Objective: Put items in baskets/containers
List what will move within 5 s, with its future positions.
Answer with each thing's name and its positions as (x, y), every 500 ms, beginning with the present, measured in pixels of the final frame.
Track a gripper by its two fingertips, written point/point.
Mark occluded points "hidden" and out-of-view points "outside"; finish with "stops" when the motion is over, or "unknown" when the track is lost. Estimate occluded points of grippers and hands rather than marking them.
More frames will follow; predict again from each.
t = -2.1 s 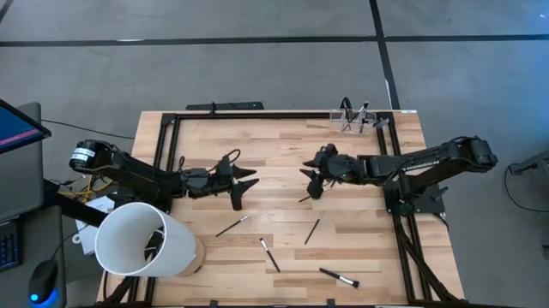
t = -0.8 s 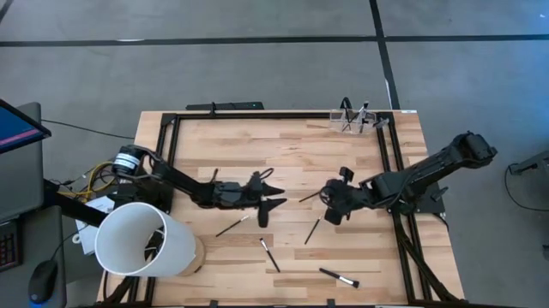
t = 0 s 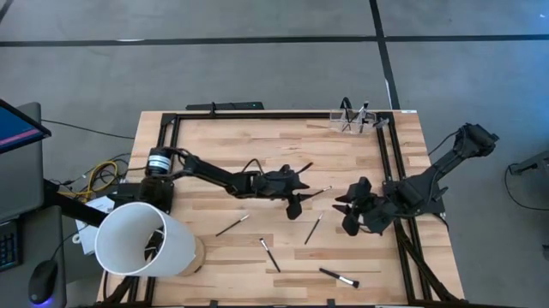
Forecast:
thin black makeup brush: (316, 194) (316, 194) (316, 194) (316, 194) (316, 194) (316, 194) (314, 194) (305, 194) (296, 187) (294, 191) (294, 198)
robot's left gripper: (310, 189)/(311, 196) (308, 188)/(310, 196) (314, 181)/(316, 189) (319, 187)/(320, 193) (316, 192)/(317, 197) (311, 190)/(312, 195) (309, 196)/(309, 197) (299, 196)/(299, 196) (291, 188)/(291, 188) (289, 194)/(289, 194) (289, 200)/(289, 200)
robot's right gripper: (333, 205)/(335, 200) (329, 201)/(332, 196) (329, 200)/(331, 194) (330, 205)/(332, 199) (327, 211)/(328, 205) (324, 215)/(326, 209) (324, 217)/(325, 211) (328, 218)/(330, 211) (325, 203)/(328, 197) (316, 208)/(316, 200) (308, 202)/(309, 190)

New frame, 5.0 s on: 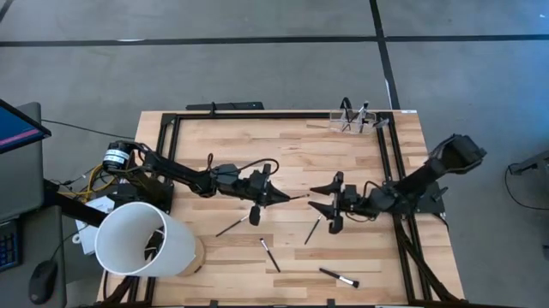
thin black makeup brush: (294, 198) (295, 199) (295, 199) (295, 200) (298, 196) (311, 168) hidden hidden hidden hidden hidden
robot's left gripper: (289, 200)/(289, 200) (289, 201)/(289, 201) (289, 202)/(289, 202) (289, 202)/(289, 202) (289, 201)/(289, 203) (287, 186)/(286, 195) (275, 185)/(275, 193) (277, 176)/(277, 183) (276, 167)/(277, 173) stops
robot's right gripper: (308, 202)/(309, 190) (293, 203)/(295, 191) (294, 201)/(296, 190) (297, 201)/(297, 198) (297, 199)/(297, 199) (302, 180)/(303, 180) (342, 125)/(342, 125) (359, 111)/(359, 111) (355, 108)/(355, 108) (349, 115)/(351, 115) (349, 115)/(354, 114)

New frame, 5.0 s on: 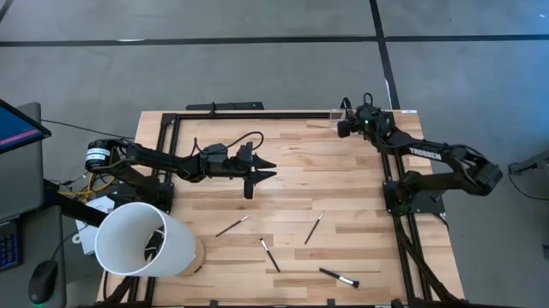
robot's right gripper: (349, 115)/(354, 114) (350, 108)/(360, 105) (354, 124)/(361, 122) (361, 125)/(361, 125) (357, 127)/(357, 127) (361, 129)/(361, 129) (367, 117)/(367, 117) (352, 119)/(352, 119) (335, 144)/(335, 144) (328, 156)/(328, 156) (323, 154)/(323, 154)

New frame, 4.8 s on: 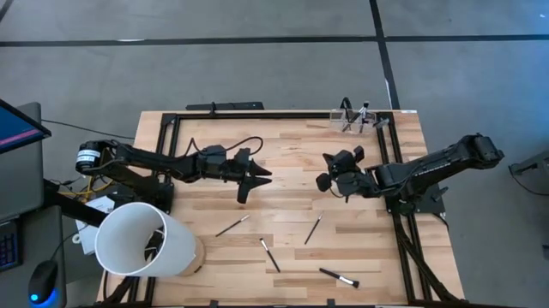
robot's left gripper: (272, 175)/(272, 181) (270, 160)/(270, 165) (268, 158)/(268, 163) (268, 158)/(268, 163) (268, 159)/(268, 164) (268, 159)/(268, 164) (269, 165)/(269, 170) (269, 173)/(269, 179) (269, 179)/(268, 185) (268, 187)/(268, 193) (268, 188)/(268, 194)
robot's right gripper: (323, 155)/(323, 155) (318, 145)/(318, 145) (314, 144)/(314, 144) (312, 149)/(312, 149) (311, 155)/(311, 155) (312, 164)/(312, 164) (311, 172)/(311, 172) (307, 183)/(307, 183) (304, 190)/(304, 190) (302, 187)/(302, 187) (300, 184)/(300, 184)

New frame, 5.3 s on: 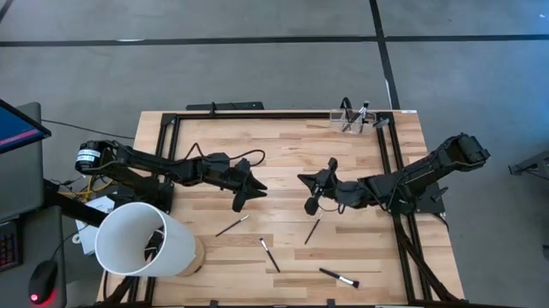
thin black makeup brush: (232, 226) (232, 226) (232, 226) (232, 226) (232, 226) (231, 223) (234, 212) (262, 197) (278, 190) (272, 181) (272, 187)
robot's left gripper: (267, 190)/(267, 195) (261, 201)/(261, 207) (247, 211)/(249, 216) (239, 219)/(241, 224) (239, 217)/(241, 222) (238, 215)/(238, 216) (241, 209)/(241, 210) (270, 193)/(270, 194) (282, 188)/(281, 188) (274, 179)/(274, 180) (273, 186)/(273, 187)
robot's right gripper: (298, 176)/(298, 176) (294, 169)/(294, 169) (293, 175)/(293, 175) (293, 180)/(293, 180) (293, 180)/(293, 180) (293, 180)/(293, 180) (295, 181)/(295, 181) (299, 184)/(299, 184) (302, 182)/(302, 182) (284, 193)/(284, 193) (275, 192)/(276, 186)

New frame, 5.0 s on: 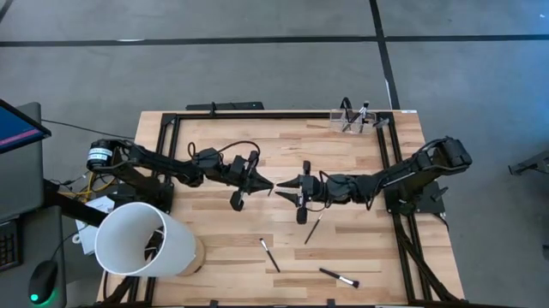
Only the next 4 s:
thin black makeup brush: (272, 187) (272, 186) (272, 186) (272, 185) (280, 177) (301, 161) (332, 124) hidden hidden
robot's left gripper: (273, 186)/(273, 187) (273, 184)/(273, 185) (273, 185)/(273, 186) (274, 185)/(273, 186) (276, 178)/(274, 184) (271, 170)/(269, 181) stops
robot's right gripper: (275, 192)/(276, 186) (273, 188)/(274, 180) (269, 188)/(270, 182) (270, 185)/(270, 184) (271, 178)/(271, 177) (293, 164)/(293, 164) (331, 123)/(332, 123) (357, 107)/(357, 107) (353, 111)/(354, 111)

